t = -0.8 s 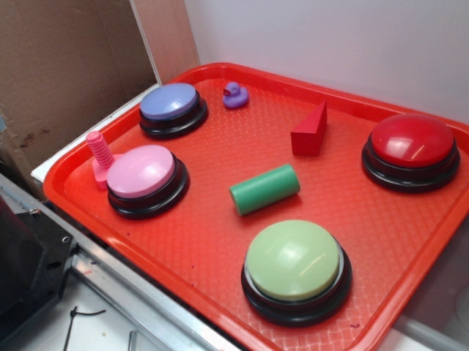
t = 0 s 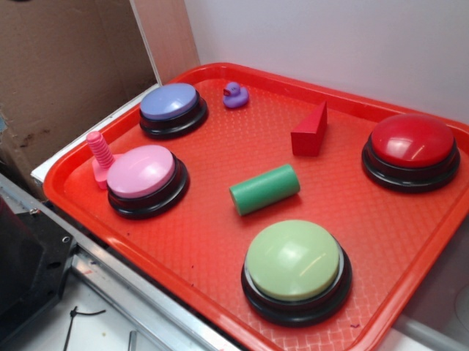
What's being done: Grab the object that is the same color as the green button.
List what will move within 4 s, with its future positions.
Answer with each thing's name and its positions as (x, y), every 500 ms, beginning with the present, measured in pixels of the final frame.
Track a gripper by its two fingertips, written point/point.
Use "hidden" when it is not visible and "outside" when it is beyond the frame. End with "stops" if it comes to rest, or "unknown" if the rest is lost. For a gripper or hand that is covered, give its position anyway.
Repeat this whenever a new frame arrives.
robot's right gripper: outside (169, 21)/(188, 57) (192, 41)/(208, 84) (217, 102)/(234, 142) (208, 114)/(232, 149) (241, 176)/(262, 219) (245, 182)/(266, 224) (234, 201)/(253, 242) (235, 216)/(250, 246)

